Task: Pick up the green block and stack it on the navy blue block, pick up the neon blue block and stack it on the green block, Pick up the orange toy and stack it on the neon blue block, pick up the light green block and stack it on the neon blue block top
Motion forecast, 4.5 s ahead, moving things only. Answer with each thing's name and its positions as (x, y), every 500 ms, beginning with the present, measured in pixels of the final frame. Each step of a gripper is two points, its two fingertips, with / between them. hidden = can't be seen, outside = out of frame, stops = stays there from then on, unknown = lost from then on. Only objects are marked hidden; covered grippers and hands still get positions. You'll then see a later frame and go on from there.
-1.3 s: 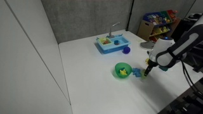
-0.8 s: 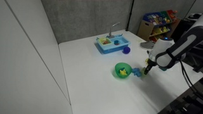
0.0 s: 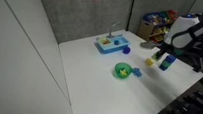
light green block: (157, 56) (167, 48) (174, 48) (176, 51) (174, 53) (173, 54) stops
gripper: (161, 56)/(157, 59) (172, 48)/(167, 50) (179, 48)/(174, 50) (182, 51)/(176, 53) (178, 53)/(173, 55) (177, 54)/(172, 55) (178, 54)/(172, 56) (179, 52)/(171, 55) (180, 50)/(171, 53) (189, 47)/(180, 51)

